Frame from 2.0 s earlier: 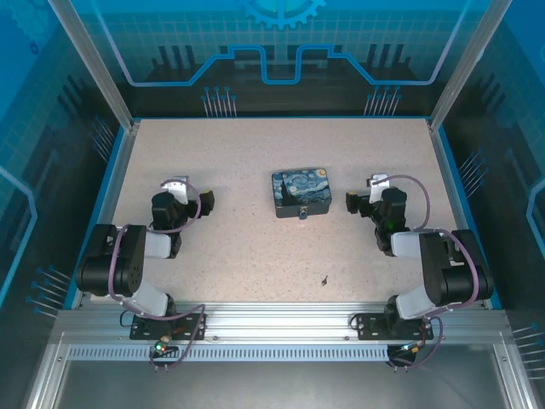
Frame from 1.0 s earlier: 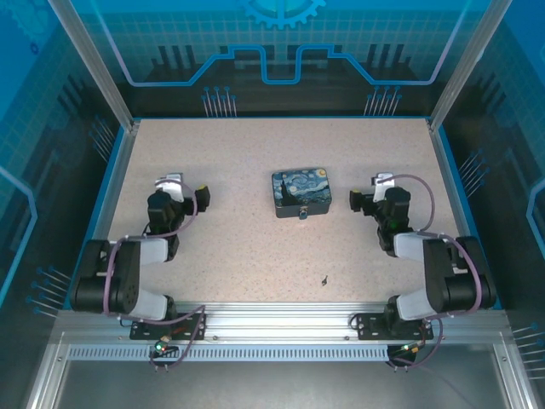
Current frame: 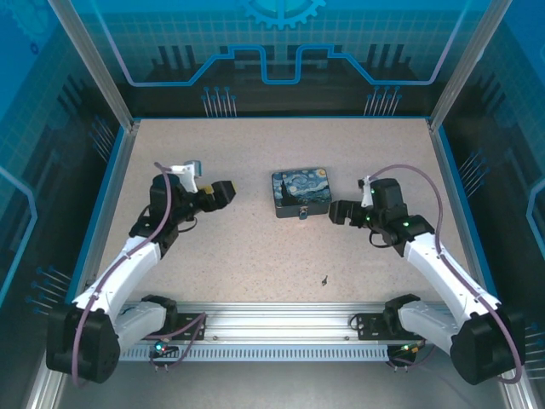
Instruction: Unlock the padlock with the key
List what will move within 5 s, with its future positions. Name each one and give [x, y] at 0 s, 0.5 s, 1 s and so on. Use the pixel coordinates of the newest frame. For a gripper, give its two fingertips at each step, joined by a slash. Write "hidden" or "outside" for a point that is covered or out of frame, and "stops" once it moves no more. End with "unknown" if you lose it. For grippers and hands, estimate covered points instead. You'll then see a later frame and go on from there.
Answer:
Starry Night tin box: [301, 193] [301, 193] [301, 193] [294, 193] [286, 196] stops
small padlock: [303, 214] [303, 214] [303, 214] [293, 216] [284, 217] [277, 216] stops
robot's left gripper: [211, 188]/[233, 185] [223, 201]/[242, 195] [217, 204]/[238, 199] [214, 206]/[236, 200] [214, 205]/[236, 201] [214, 201]/[236, 197] [214, 191]/[236, 188] stops
robot's right gripper: [334, 208]/[362, 210] [321, 208]/[347, 210] [315, 185]/[339, 189] [302, 193]/[322, 195] [291, 212]/[311, 214] [295, 216]/[316, 217] [321, 262]/[341, 267] [317, 277]/[331, 280] [320, 279]/[329, 280] [323, 281]/[327, 282] [323, 277]/[323, 277]

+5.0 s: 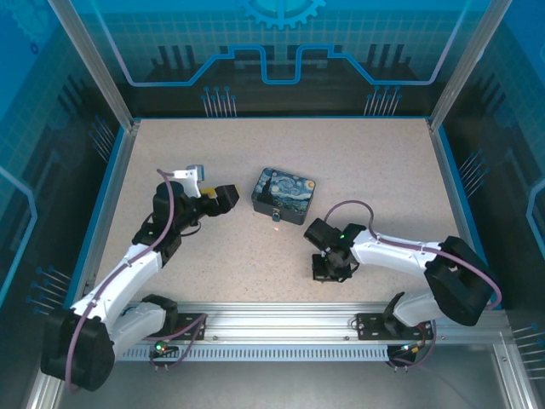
small metal key: [323, 279] [306, 246] [295, 251] hidden hidden hidden hidden hidden [289, 251] [288, 230] hidden
robot's left gripper: [215, 190]/[237, 187] [220, 194]/[240, 192] [219, 194]/[240, 192] [219, 197]/[239, 194] [218, 197]/[239, 195] [217, 197]/[238, 195] [216, 198]/[237, 196] [213, 197]/[236, 196] [215, 198]/[237, 197] [237, 203]/[250, 199] [266, 200]/[276, 198]
robot's right gripper: [323, 278]/[323, 278] [307, 241]/[307, 241] [298, 245]/[298, 245] [307, 259]/[313, 257] [305, 260]/[313, 258] [306, 262]/[313, 260] [306, 262]/[311, 260] [298, 263]/[298, 263] [295, 257]/[295, 257] [289, 223]/[289, 223] [279, 206]/[279, 206]

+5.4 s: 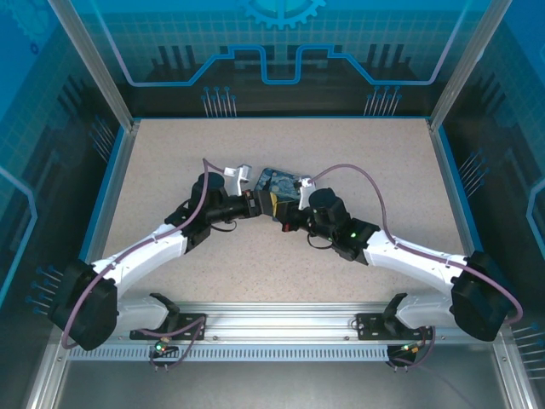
small metal key: hidden [277, 197] [277, 192] [277, 189] [277, 189] [276, 189] [277, 188] [287, 188] [303, 196] [315, 200] [294, 195]
robot's left gripper: [272, 200]/[276, 199] [271, 197]/[271, 197] [277, 179]/[277, 179] [280, 181]/[280, 181] [279, 181]/[279, 181] [279, 181]/[279, 181] [280, 180]/[280, 180] [275, 173]/[280, 182] [232, 157]/[248, 161] [245, 210]/[263, 216] [259, 214]/[276, 220]
robot's right gripper: [276, 206]/[276, 206] [274, 204]/[283, 202] [281, 197]/[284, 185] [276, 191]/[276, 184] [275, 192]/[276, 185] [274, 196]/[275, 186] [277, 188]/[278, 187] [278, 187]/[279, 187] [305, 197]/[305, 197] [316, 202]/[316, 202] [295, 197]/[296, 197]

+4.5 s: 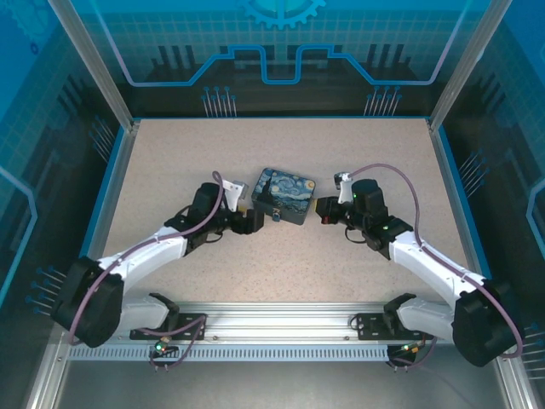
small metal key: [315, 200] [294, 195] [288, 196] [288, 196] [288, 196] [288, 196] [288, 196] [288, 196] [287, 196] [292, 193] [315, 204]
robot's left gripper: [245, 211]/[263, 216] [259, 214]/[276, 220] [263, 214]/[278, 220] [264, 217]/[278, 223] [266, 216]/[280, 222] [270, 213]/[282, 218] [277, 216]/[285, 220] [275, 212]/[283, 215] [275, 209]/[282, 211] stops
robot's right gripper: [316, 202]/[316, 202] [295, 197]/[295, 197] [290, 198]/[290, 198] [290, 198]/[290, 198] [290, 198]/[290, 198] [290, 197]/[290, 197] [290, 197]/[290, 197] [290, 197]/[290, 197] [289, 197]/[289, 197] [290, 198]/[290, 198] [317, 208]/[317, 208]

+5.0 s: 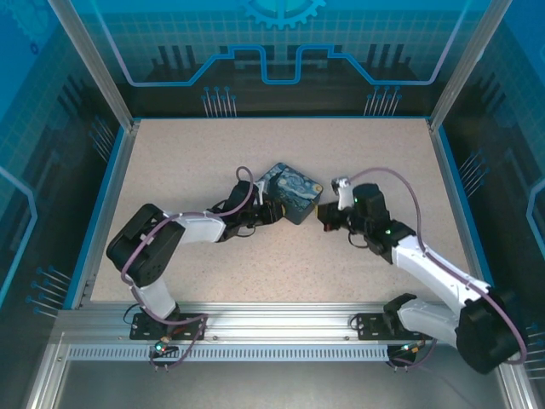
small metal key: [315, 204] [306, 239] [297, 230] [296, 221] [295, 219] [298, 222] [296, 219] stops
robot's right gripper: [317, 207]/[317, 207] [309, 242]/[309, 242] [299, 232]/[299, 232] [299, 222]/[299, 222] [300, 222]/[300, 222] [303, 224]/[303, 224] [301, 222]/[301, 222] stops

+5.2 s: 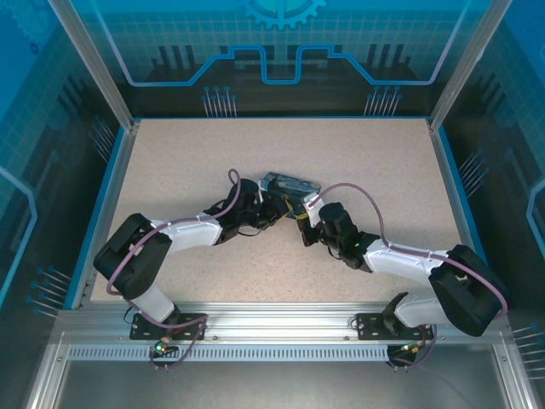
small metal key: [295, 216] [292, 214] [295, 213] [297, 216] [299, 220] [311, 213] [309, 209] [300, 205] stops
robot's right gripper: [299, 218]/[299, 218] [296, 217]/[296, 217] [298, 215]/[298, 215] [298, 212]/[298, 212] [302, 217]/[302, 217] [317, 213]/[317, 213] [313, 207]/[313, 207] [304, 202]/[304, 202] stops

